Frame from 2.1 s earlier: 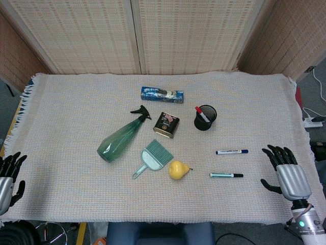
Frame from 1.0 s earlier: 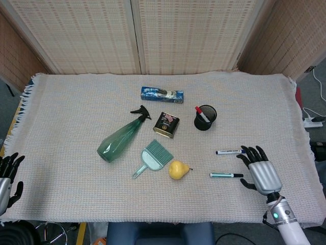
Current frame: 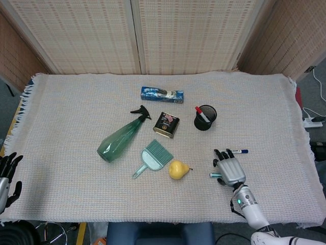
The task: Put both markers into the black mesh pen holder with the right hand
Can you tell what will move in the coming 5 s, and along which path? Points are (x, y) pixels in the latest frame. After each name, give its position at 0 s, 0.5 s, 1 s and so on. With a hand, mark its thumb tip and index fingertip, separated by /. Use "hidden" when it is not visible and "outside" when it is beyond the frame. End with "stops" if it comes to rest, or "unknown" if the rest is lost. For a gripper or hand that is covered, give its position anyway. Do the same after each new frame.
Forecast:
teal marker with black cap: (227, 175) (227, 175) (226, 176) (226, 176) (225, 174) (223, 162) (217, 136) (210, 118) (205, 109) (202, 108) (200, 114)
left robot hand: (19, 182)/(22, 156) (18, 182)/(20, 156) (17, 182)/(19, 156) (17, 182)/(19, 156) (17, 182)/(20, 156) (17, 182)/(20, 156) (17, 182)/(20, 156) (15, 182)/(17, 156) (12, 181)/(13, 155) stops
right robot hand: (219, 179)/(214, 165) (215, 179)/(212, 168) (214, 178)/(213, 170) (213, 177)/(214, 172) (212, 174)/(214, 169) (208, 160)/(212, 155) (206, 132)/(213, 128) (203, 113)/(211, 110) (198, 104)/(205, 99) (197, 102)/(202, 97) (198, 102)/(198, 96)

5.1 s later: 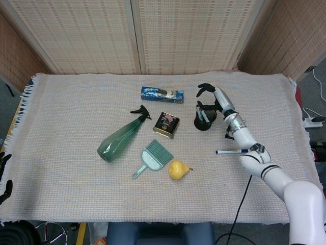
white marker with blue cap: (232, 152) (232, 152) (232, 152) (232, 152) (232, 152) (232, 152) (232, 152) (232, 152) (232, 151) (231, 148) (227, 134)
right robot hand: (198, 102)/(197, 96) (201, 108)/(200, 101) (233, 133)/(230, 122) (239, 150)/(236, 138) (230, 154)/(226, 145) (227, 154)/(223, 145) (224, 155)/(220, 146) (222, 155)/(219, 148) (222, 154)/(220, 149) (221, 150)/(219, 145) (215, 135)/(214, 130)

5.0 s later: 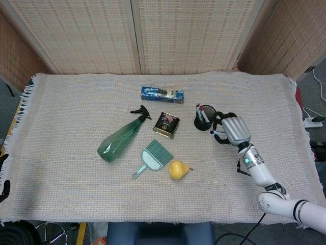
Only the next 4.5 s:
white marker with blue cap: (227, 134) (205, 116) (202, 104) (208, 109) (208, 114) (203, 115) stops
left robot hand: (8, 181)/(8, 155) (7, 181)/(7, 155) (5, 181)/(4, 154) (5, 181)/(5, 154) (5, 181)/(5, 155) (5, 181)/(5, 155) (7, 181)/(8, 155) (11, 182)/(13, 155) (14, 182)/(16, 156) (15, 183)/(18, 157)
right robot hand: (215, 135)/(214, 130) (201, 111)/(201, 105) (202, 98)/(202, 93) (208, 103)/(208, 97) (208, 110)/(209, 102) (208, 114)/(212, 98) (215, 124)/(213, 101) (238, 148)/(236, 133) (260, 169)/(259, 156) (261, 173)/(261, 159)

